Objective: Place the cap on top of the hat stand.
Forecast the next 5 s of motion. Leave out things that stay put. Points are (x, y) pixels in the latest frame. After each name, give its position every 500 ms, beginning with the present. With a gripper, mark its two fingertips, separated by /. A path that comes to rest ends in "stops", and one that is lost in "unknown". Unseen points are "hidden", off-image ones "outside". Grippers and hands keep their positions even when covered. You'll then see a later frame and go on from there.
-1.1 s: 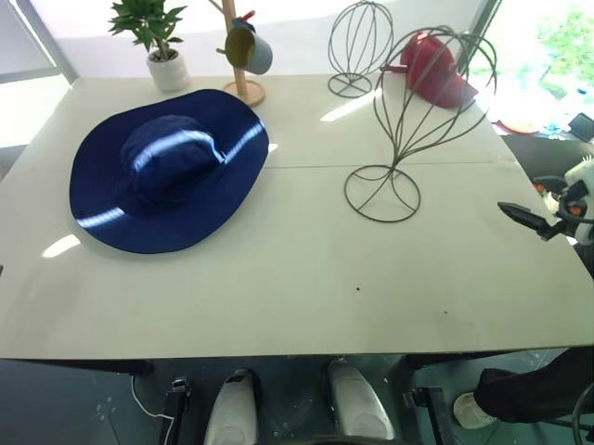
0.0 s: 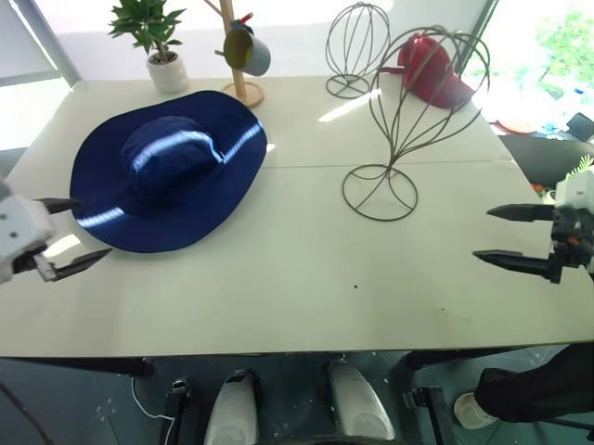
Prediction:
navy wide-brimmed hat: (169, 171) (176, 168) (185, 164) (193, 158) (198, 143) (224, 111) (326, 36) (413, 32) (424, 65) (436, 99) (445, 128)
left gripper: (83, 202)/(112, 248) (120, 195)/(139, 235) (149, 188)/(161, 217) (174, 182)/(180, 199) (183, 172)/(185, 177) (182, 146)/(185, 149) outside outside outside outside (383, 133)/(381, 138)
right gripper: (485, 212)/(472, 253) (467, 202)/(452, 248) (452, 191)/(435, 240) (442, 181)/(423, 232) (455, 169)/(435, 220) (491, 138)/(465, 191) outside outside outside outside outside

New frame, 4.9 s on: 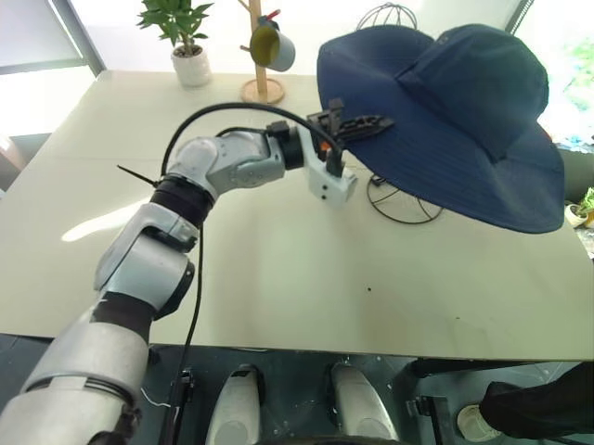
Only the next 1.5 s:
navy wide-brimmed hat: (445, 126) (450, 127) (457, 125) (462, 124)
left gripper: (394, 121)/(391, 126) (348, 138)/(345, 159) (304, 144)/(300, 186) (258, 113)/(258, 171)

